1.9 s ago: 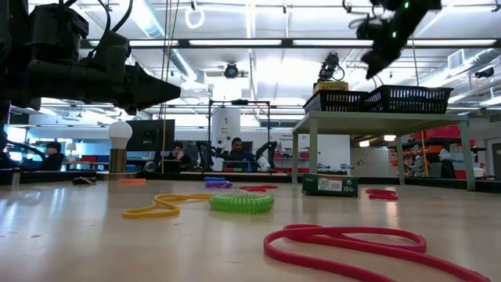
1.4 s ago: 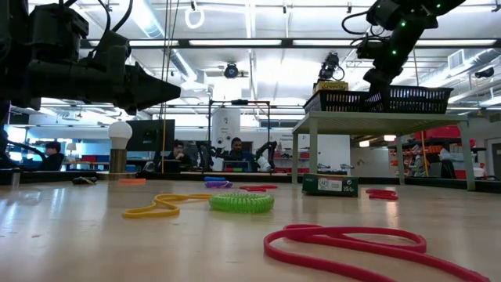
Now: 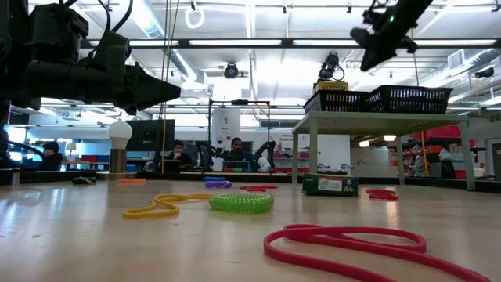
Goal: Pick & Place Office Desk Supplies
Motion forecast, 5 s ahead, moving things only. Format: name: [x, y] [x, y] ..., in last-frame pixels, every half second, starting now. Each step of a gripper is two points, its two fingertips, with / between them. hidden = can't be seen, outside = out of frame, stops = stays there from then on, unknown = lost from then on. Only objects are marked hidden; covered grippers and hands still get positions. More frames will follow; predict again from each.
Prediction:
green spiral hair tie: [241, 203] [241, 203] [241, 203] [241, 203] [241, 203] [241, 203] [241, 203] [241, 203] [241, 203] [244, 194] [261, 27]
robot's right gripper: [361, 71]/[364, 71] [361, 50]/[361, 50] [356, 57]/[357, 57] [307, 59]/[307, 59] [271, 141]/[272, 143] [241, 144]/[245, 149] [257, 162]/[260, 164] [250, 150]/[251, 157] [236, 199]/[237, 200] [238, 183]/[238, 183] [258, 32]/[259, 35]

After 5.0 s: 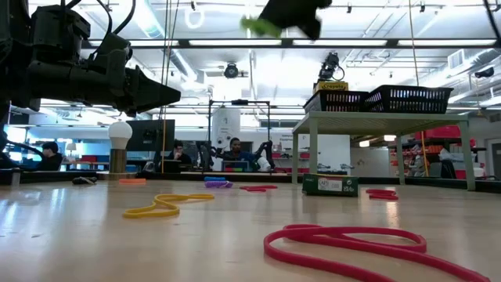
green spiral hair tie: [261, 27] [327, 28] [359, 66] [377, 89] hidden hidden hidden hidden hidden hidden hidden
robot's left gripper: [180, 98]/[180, 95] [180, 99]/[180, 96] [180, 99]/[180, 96] [179, 100]/[180, 97] [179, 100]/[180, 97] [180, 99]/[180, 96] [186, 92]/[187, 88] [230, 54]/[230, 51] [206, 117]/[206, 116] [209, 155]/[219, 153] [293, 184]/[295, 184]
robot's right gripper: [258, 32]/[259, 35] [326, 29]/[328, 30] [384, 69]/[386, 69] [386, 87]/[387, 87] [400, 91]/[401, 91] [398, 92]/[404, 90] [394, 69]/[397, 70] [371, 67]/[371, 67] [367, 56]/[367, 56] [373, 56]/[373, 57] [376, 61]/[375, 61]

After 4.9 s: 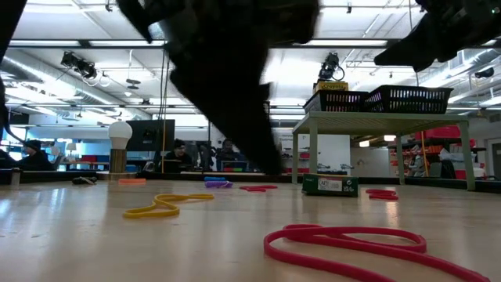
large red elastic band: [368, 255] [362, 252] [325, 193] [297, 137] [296, 101] [299, 100] [300, 97] [300, 93] [295, 94] [306, 80] [322, 46]
robot's left gripper: [270, 172]/[269, 170] [315, 234]/[324, 243] [275, 159]/[275, 159] [289, 114]/[289, 114] [284, 84]/[284, 84] [283, 93]/[283, 93] [284, 93]/[284, 92] [288, 85]/[288, 85] [289, 83]/[289, 82] [245, 100]/[246, 92] [239, 89]/[239, 82]
robot's right gripper: [375, 61]/[375, 61] [380, 67]/[380, 68] [381, 71]/[381, 71] [375, 61]/[375, 62] [359, 91]/[359, 92] [341, 102]/[343, 108] [330, 101]/[336, 113] [303, 90]/[310, 102] [299, 91]/[299, 91] [306, 75]/[306, 75] [306, 32]/[306, 32]

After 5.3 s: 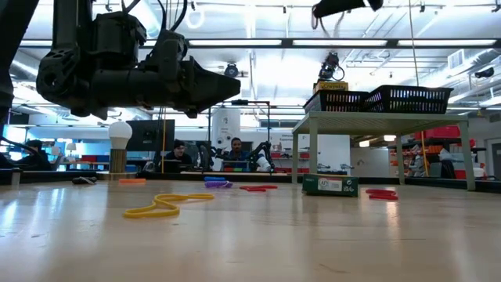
large red elastic band: [327, 23] [364, 50] hidden hidden hidden [376, 80] [377, 67] [355, 65] [357, 78] stops
robot's left gripper: [239, 89]/[239, 84] [239, 92]/[240, 86] [239, 93]/[240, 86] [239, 93]/[240, 86] [239, 93]/[240, 87] [239, 101]/[239, 95] [239, 103]/[239, 97] [250, 91]/[251, 84] [250, 76]/[250, 75] [238, 85]/[238, 84] [231, 90]/[231, 89]
robot's right gripper: [315, 16]/[315, 16] [363, 40]/[363, 40] [383, 83]/[384, 83] [372, 92]/[372, 92] [371, 104]/[377, 101] [372, 78]/[385, 73] [368, 56]/[369, 56] [345, 48]/[345, 48] [348, 60]/[348, 60] stops

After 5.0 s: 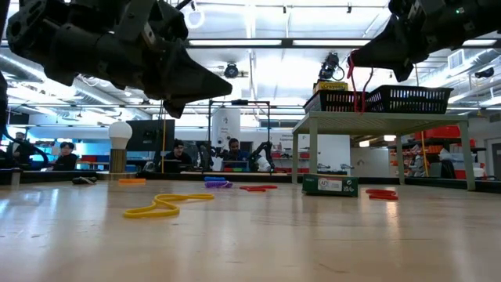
large red elastic band: [359, 81] [353, 63] [354, 26] [381, 31] [385, 63] [384, 64] [378, 77] [374, 85] [370, 92] [368, 89] [367, 84]
robot's left gripper: [231, 90]/[231, 89] [216, 47]/[216, 46] [211, 48]/[211, 47] [212, 39]/[212, 38] [217, 55]/[218, 54] stops
robot's right gripper: [348, 60]/[348, 62] [343, 42]/[343, 43] [342, 10]/[342, 10] [374, 27]/[374, 27] [376, 54]/[377, 54] [379, 59]/[379, 59] [375, 71]/[375, 71] [373, 95]/[374, 94] [368, 95]/[382, 94] [363, 89]/[380, 93] [365, 69]/[382, 73]

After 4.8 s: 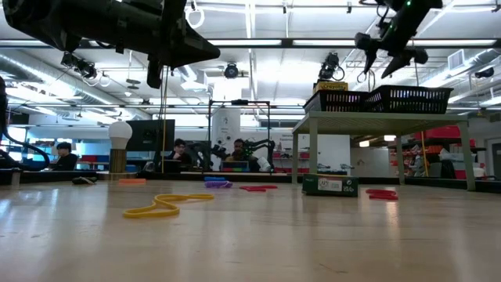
purple spiral hair tie: [218, 184] [218, 184] [218, 184] [218, 184] [218, 184] [218, 184] [218, 184] [218, 184] [218, 184] [216, 184] [226, 165]
robot's left gripper: [218, 53]/[219, 52] [218, 53]/[219, 52] [218, 53]/[219, 52] [218, 53]/[219, 52] [219, 54]/[219, 53] [225, 50]/[226, 49] [230, 60]/[230, 59] [225, 108]/[226, 106] [205, 169]/[212, 168] [213, 185]/[218, 186] [217, 155]/[217, 155]
robot's right gripper: [365, 74]/[382, 78] [362, 85]/[380, 91] [356, 79]/[370, 90] [353, 78]/[371, 90] [355, 66]/[355, 66] [351, 63]/[352, 63] [362, 60]/[363, 61] [360, 61]/[361, 61] [360, 59]/[360, 59] [359, 57]/[359, 57] [358, 55]/[358, 55]

